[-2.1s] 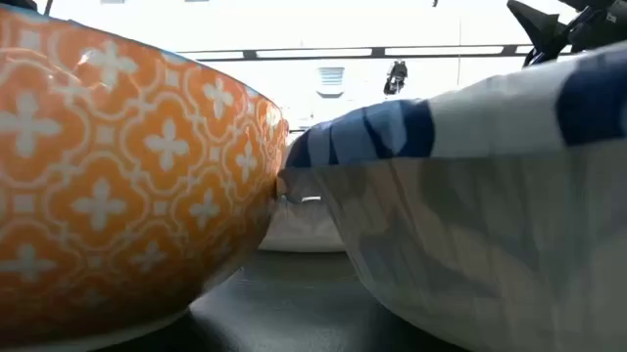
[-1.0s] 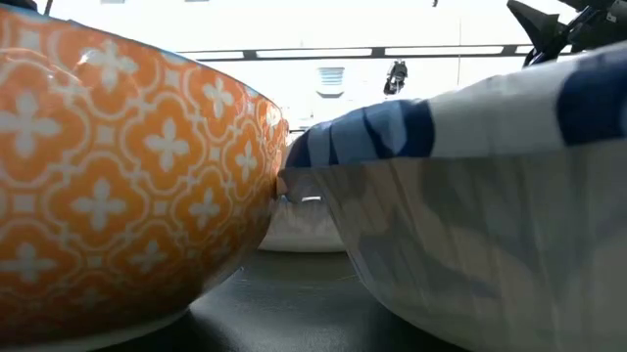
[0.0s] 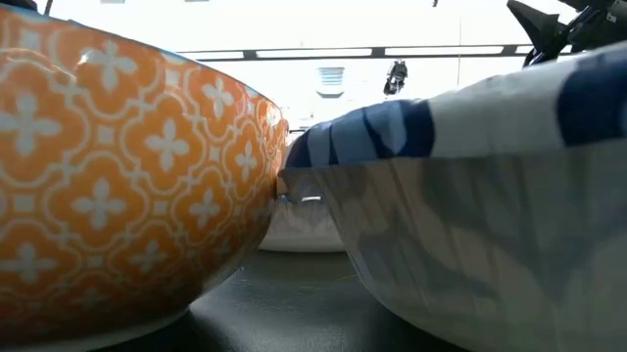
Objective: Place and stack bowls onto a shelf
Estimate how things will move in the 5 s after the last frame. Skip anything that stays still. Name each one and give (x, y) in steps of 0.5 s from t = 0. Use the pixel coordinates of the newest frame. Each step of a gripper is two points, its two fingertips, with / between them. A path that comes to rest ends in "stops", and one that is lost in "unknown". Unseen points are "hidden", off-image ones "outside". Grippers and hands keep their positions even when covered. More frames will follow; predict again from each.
right gripper: (507, 3)/(549, 0) (507, 3)/(549, 0) (507, 5)/(547, 0) (493, 17)/(519, 5) (481, 41)/(490, 25) (503, 80)/(528, 86) (516, 126)/(545, 131) (526, 146)/(553, 148) (536, 158)/(558, 158) (544, 142)/(554, 142) (470, 83)/(478, 78)

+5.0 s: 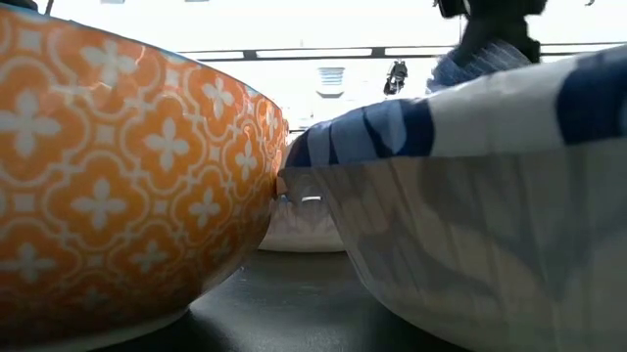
blue patterned bowl: (483, 80) (488, 74) (494, 69) hidden hidden hidden hidden hidden hidden hidden hidden
right gripper: (470, 83)/(478, 78) (472, 77)/(479, 71) (473, 71)/(481, 64) (471, 86)/(479, 80) (469, 107)/(477, 102) (466, 122)/(474, 118) (463, 125)/(472, 122) (463, 121)/(474, 120) (466, 111)/(479, 113) (470, 102)/(483, 105) (475, 89)/(489, 95)

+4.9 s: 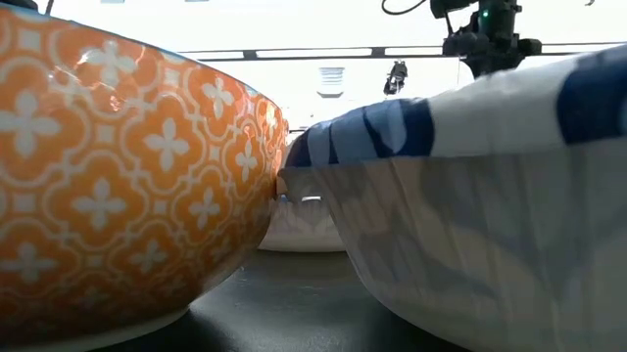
right gripper: (476, 90)/(490, 96) (471, 84)/(486, 90) (458, 62)/(473, 67) outside outside outside outside outside outside outside (501, 12)/(512, 5)

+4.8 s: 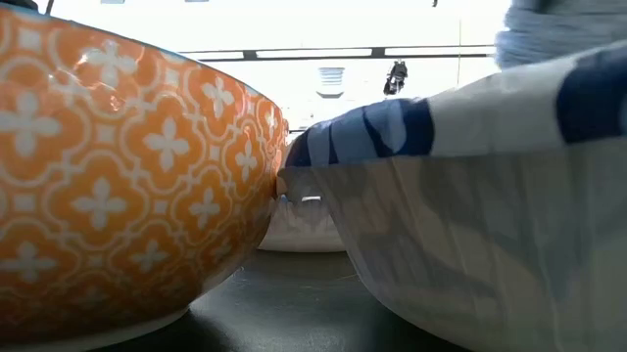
black-and-white bowl with red interior: (568, 35) (473, 34) (461, 51) (487, 68) (494, 76) (489, 84) hidden (488, 86) stops
right gripper: (539, 12)/(551, 4) (443, 12)/(453, 6) (430, 43)/(438, 36) (454, 67)/(462, 61) (462, 79)/(469, 73) (462, 88)/(469, 83) (461, 93)/(468, 89) (461, 86)/(473, 84) (459, 68)/(471, 67) (418, 41)/(428, 46) (424, 40)/(434, 46)

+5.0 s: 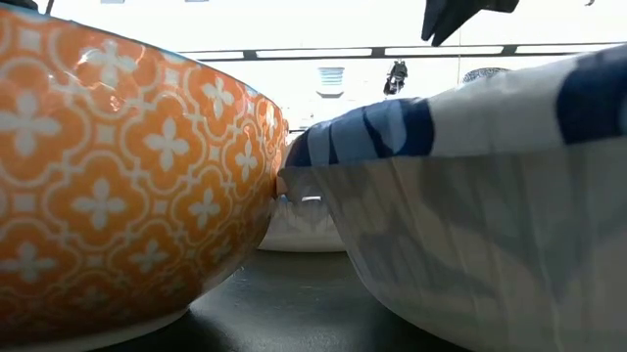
orange patterned bowl: (108, 178) (108, 178) (108, 178) (108, 178) (108, 178) (108, 178) (108, 178) (108, 178) (98, 144) (82, 89) (102, 33)
left gripper: outside outside outside (135, 77)/(156, 56) (105, 102)/(146, 87) (69, 99)/(119, 84) (48, 107)/(102, 92) (50, 127)/(92, 115) (56, 109)/(86, 99) (60, 62)/(82, 52) (89, 24)/(104, 13)
right gripper: (424, 40)/(434, 46) (441, 25)/(451, 33) (446, 27)/(457, 35) (451, 33)/(462, 41) (463, 41)/(473, 48) (474, 58)/(484, 66) (483, 66)/(494, 73) (486, 66)/(498, 73) (486, 66)/(498, 74) (485, 64)/(497, 74) (477, 55)/(488, 70)

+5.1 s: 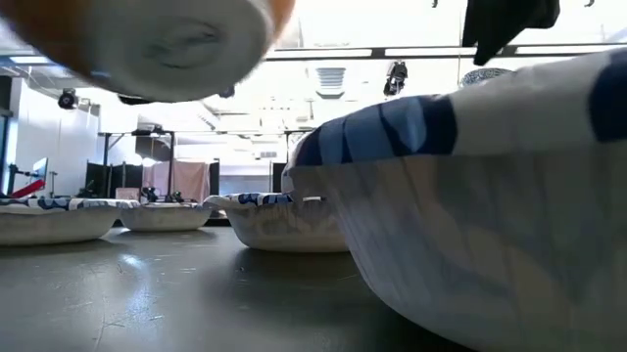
orange patterned bowl: (147, 18) (276, 37) (335, 51) (358, 62) (380, 73) (389, 79) (390, 78) (394, 73) (401, 69) (407, 64) (418, 64)
left gripper: (122, 24)/(137, 12) (239, 39)/(249, 26) (295, 53)/(304, 40) (321, 66)/(330, 54) (348, 80)/(357, 68) (357, 81)/(366, 68) (358, 77)/(366, 64) (360, 73)/(370, 58) (364, 68)/(376, 51) (368, 63)/(381, 43) (370, 43)/(375, 24)
right gripper: (465, 46)/(477, 65) (420, 22)/(440, 48) (405, 22)/(428, 47) (405, 34)/(429, 52) (404, 47)/(429, 57) (410, 54)/(426, 61) (414, 55)/(424, 60) (415, 53)/(424, 57) (416, 50)/(424, 54) (418, 47)/(426, 51) (431, 46)/(439, 50)

